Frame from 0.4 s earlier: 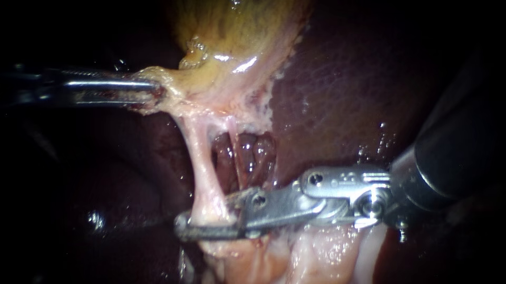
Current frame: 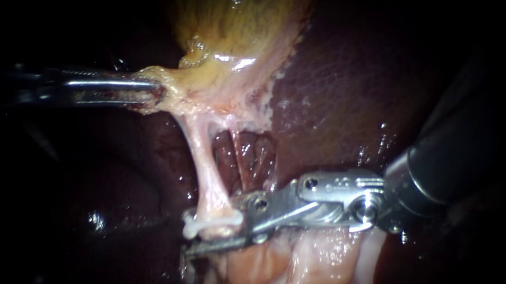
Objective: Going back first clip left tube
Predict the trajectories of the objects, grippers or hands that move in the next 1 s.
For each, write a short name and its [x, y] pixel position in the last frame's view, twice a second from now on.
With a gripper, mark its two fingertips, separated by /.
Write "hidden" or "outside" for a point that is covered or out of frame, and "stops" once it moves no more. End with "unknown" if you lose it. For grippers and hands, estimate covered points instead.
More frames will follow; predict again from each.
white surgical clip: [212, 223] [212, 199] [212, 199]
right gripper: [185, 215]/[183, 251] [216, 138]/[210, 189] [287, 130]/[286, 184]

